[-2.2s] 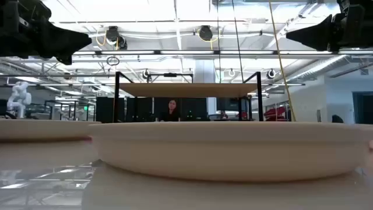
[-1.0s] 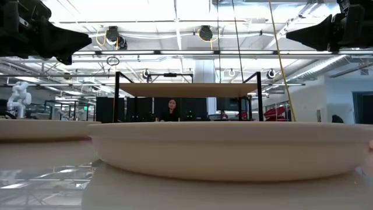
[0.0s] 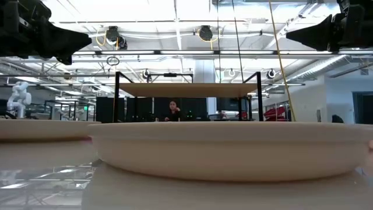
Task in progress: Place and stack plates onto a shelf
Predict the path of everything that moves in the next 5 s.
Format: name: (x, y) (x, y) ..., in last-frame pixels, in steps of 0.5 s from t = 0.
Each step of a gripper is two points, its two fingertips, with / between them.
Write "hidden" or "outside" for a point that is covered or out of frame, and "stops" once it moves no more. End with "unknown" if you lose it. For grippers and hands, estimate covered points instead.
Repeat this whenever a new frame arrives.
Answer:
robot's right gripper: (288, 41)/(288, 41) (288, 41)/(288, 41) (288, 41)/(288, 41) (288, 41)/(288, 41) (288, 40)/(288, 40) (289, 24)/(289, 24) (274, 13)/(274, 13) (263, 3)/(263, 3) (287, 74)/(287, 74) (294, 81)/(294, 81) (292, 105)/(292, 105)

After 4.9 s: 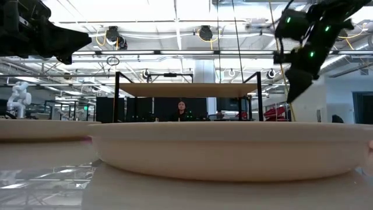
magenta plate: hidden hidden hidden hidden (298, 98) (265, 51) (230, 53) (222, 73) (230, 75) stops
robot's right gripper: (290, 100)/(290, 100) (288, 121)/(289, 117) (286, 129)/(287, 125) (288, 126)/(288, 126) (286, 100)/(286, 100) (260, 39)/(260, 39) (221, 45)/(221, 45) (226, 71)/(226, 71) (238, 72)/(238, 72) (248, 76)/(248, 76) (235, 64)/(235, 64)

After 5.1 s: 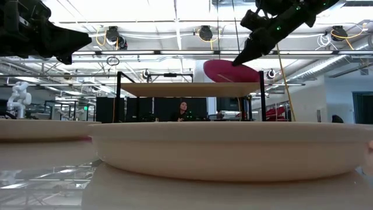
magenta plate: (231, 73) (223, 74) (226, 78) (226, 78) (226, 78) (226, 78) (226, 78) (229, 78) (233, 78) stops
wooden shelf with black frame: (191, 100) (191, 100) (191, 100) (191, 100) (191, 100) (191, 100) (191, 100) (194, 100) (198, 100) stops
robot's right gripper: (233, 63)/(233, 63) (226, 67)/(226, 67) (224, 67)/(224, 67) (233, 50)/(234, 51) (251, 70)/(252, 70) (257, 74)/(257, 73) (253, 68)/(254, 68) (250, 77)/(251, 77) (256, 78)/(257, 77) (242, 50)/(242, 51) (245, 67)/(244, 66)

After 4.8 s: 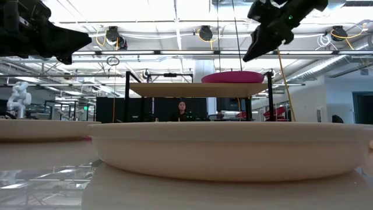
magenta plate: (233, 78) (233, 78) (230, 78) (224, 77) (221, 77) (220, 80) stops
robot's left gripper: (92, 40)/(89, 37) (92, 40)/(89, 37) (92, 40)/(89, 37) (92, 40)/(89, 37) (92, 40)/(89, 37) (92, 40)/(89, 37) (92, 40)/(89, 37) (92, 40)/(89, 37) (92, 40)/(89, 37) (92, 39)/(89, 38) (91, 32)/(88, 28)
robot's right gripper: (245, 59)/(244, 59) (242, 79)/(242, 78) (231, 80)/(231, 80) (225, 77)/(225, 77) (223, 75)/(223, 75) (227, 77)/(227, 76) (235, 21)/(235, 23) outside outside outside outside

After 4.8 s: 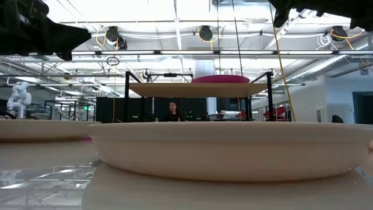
magenta plate: (90, 134) (90, 134) (90, 134) (90, 134) (90, 134) (90, 134) (90, 134) (90, 134) (90, 132) (87, 121) (86, 120)
robot's left gripper: (91, 36)/(88, 33) (92, 31)/(90, 27) (95, 60)/(94, 58) (103, 86)/(104, 86) (95, 104)/(97, 105) (91, 107)/(95, 110) (90, 115)/(94, 119) (86, 123)/(89, 128) (84, 124)/(86, 126) (87, 120)/(87, 121) (119, 63)/(119, 63)
robot's right gripper: outside outside outside/(240, 3) outside (239, 1)/(240, 3) (241, 8)/(244, 9) (244, 10)/(247, 10) (240, 0)/(242, 2) outside stops

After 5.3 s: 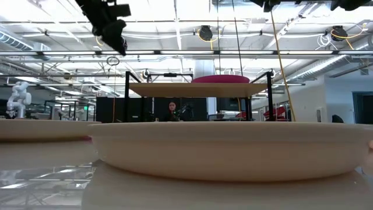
magenta plate: (87, 134) (87, 134) (87, 134) (87, 134) (87, 134) (87, 133) (86, 132) (94, 98) (137, 33) (185, 48) (218, 61)
robot's left gripper: (125, 56)/(125, 56) (98, 92)/(98, 93) (100, 113)/(101, 115) (105, 114)/(107, 116) (105, 113)/(107, 117) (97, 123)/(99, 128) (93, 134)/(93, 135) (102, 95)/(102, 95) (142, 26)/(142, 26) (189, 56)/(189, 57) (215, 59)/(215, 60)

